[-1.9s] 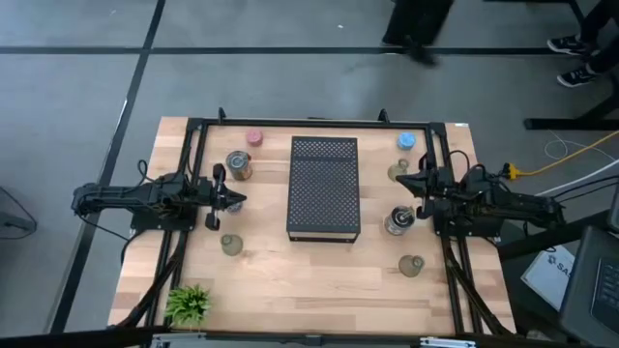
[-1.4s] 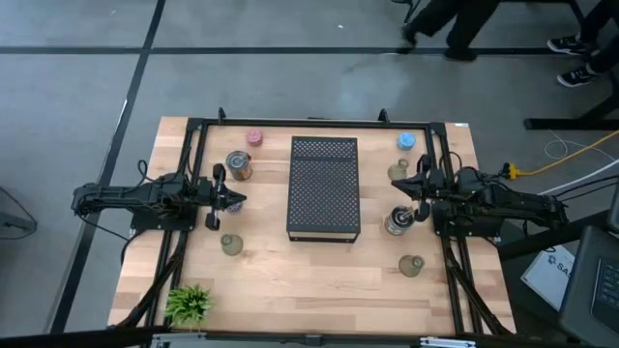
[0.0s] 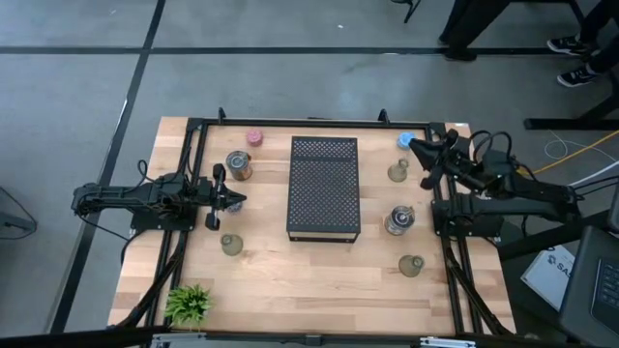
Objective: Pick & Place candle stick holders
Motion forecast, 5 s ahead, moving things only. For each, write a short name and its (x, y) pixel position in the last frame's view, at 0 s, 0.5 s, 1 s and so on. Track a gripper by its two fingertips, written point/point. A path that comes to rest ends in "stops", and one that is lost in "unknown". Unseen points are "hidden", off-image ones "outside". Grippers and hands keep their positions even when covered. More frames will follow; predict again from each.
robot's right gripper: (410, 143)/(411, 139) (400, 143)/(407, 130) (388, 147)/(397, 132) (384, 136)/(394, 125) (385, 124)/(396, 118) (389, 125)/(403, 121) (400, 141)/(415, 138) (400, 141)/(418, 138) stops

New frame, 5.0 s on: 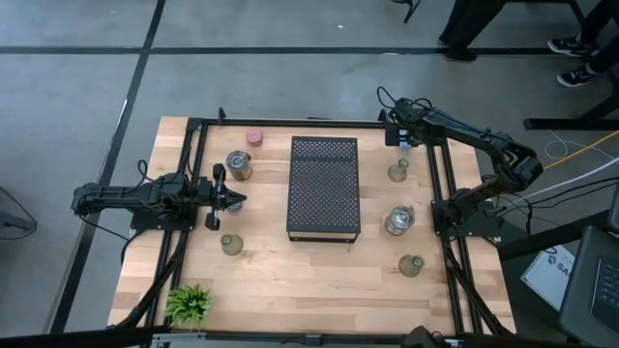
robot's right gripper: (399, 140)/(422, 140) (399, 142)/(422, 143) (396, 137)/(418, 140) (396, 136)/(417, 139) (397, 138)/(415, 140) (394, 141)/(407, 142) (390, 143)/(404, 144) (391, 140)/(410, 142) (390, 139)/(410, 142) (388, 140)/(410, 145) (386, 143)/(407, 147)

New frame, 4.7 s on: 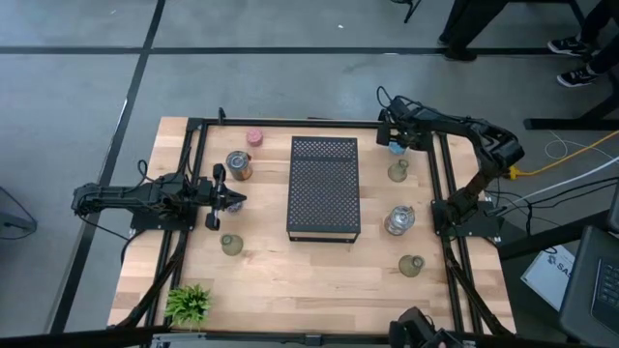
blue candle holder: (398, 146) (397, 146) (396, 146) (397, 139) (389, 128) (378, 122) (370, 125) hidden (348, 135) (347, 143) (346, 147)
robot's right gripper: (388, 143)/(409, 147) (387, 143)/(407, 147) (388, 144)/(404, 147) (388, 137)/(405, 138) (382, 124)/(399, 122) (362, 125)/(378, 119) (353, 133)/(368, 125) (345, 147)/(358, 137) (340, 144)/(353, 133) (336, 152)/(349, 141) (337, 153)/(349, 142)

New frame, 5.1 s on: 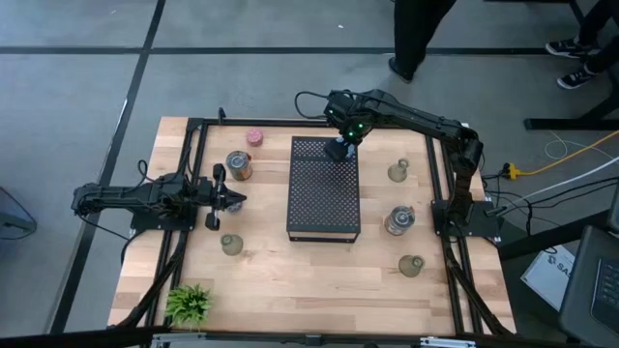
blue candle holder: (346, 147) (348, 150) (344, 152) (344, 152) (342, 156) (335, 175) (333, 175) (328, 171) stops
robot's right gripper: (337, 153)/(350, 141) (339, 155)/(352, 144) (336, 160)/(348, 148) (336, 161)/(348, 148) (334, 166)/(346, 153) (329, 188)/(338, 172) (326, 187)/(335, 171) (322, 184)/(331, 169) stops

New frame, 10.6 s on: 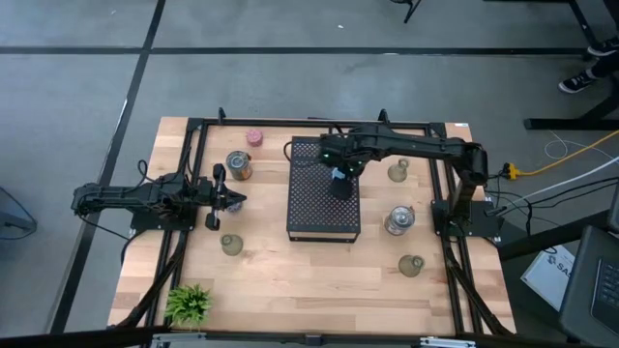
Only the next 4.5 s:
robot's right gripper: (340, 185)/(347, 169) (341, 185)/(349, 169) (340, 186)/(349, 169) (341, 187)/(349, 169) (339, 188)/(350, 167) (345, 178)/(356, 156) (368, 175)/(381, 155) (382, 165)/(399, 149) (394, 165)/(414, 153) (395, 167)/(415, 158)

